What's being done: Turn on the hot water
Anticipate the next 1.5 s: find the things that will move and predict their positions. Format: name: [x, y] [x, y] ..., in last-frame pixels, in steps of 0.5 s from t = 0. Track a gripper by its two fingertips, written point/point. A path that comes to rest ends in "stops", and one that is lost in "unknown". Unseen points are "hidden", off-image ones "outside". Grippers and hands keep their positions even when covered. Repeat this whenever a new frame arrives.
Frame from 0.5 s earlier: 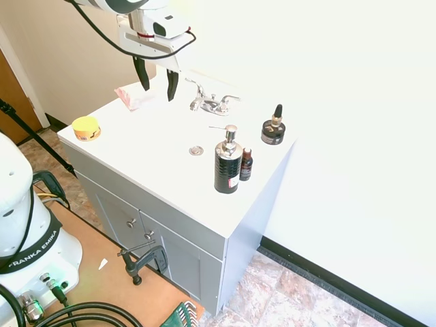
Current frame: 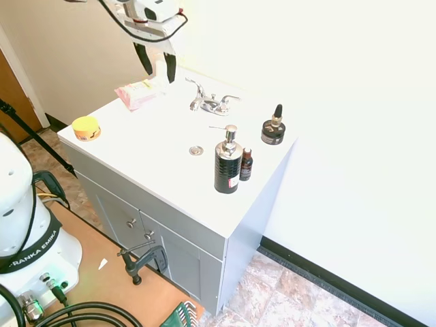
robot gripper: [151, 74]/[171, 83] [182, 74]/[199, 79] [189, 77]/[206, 81] [188, 88]/[205, 92]

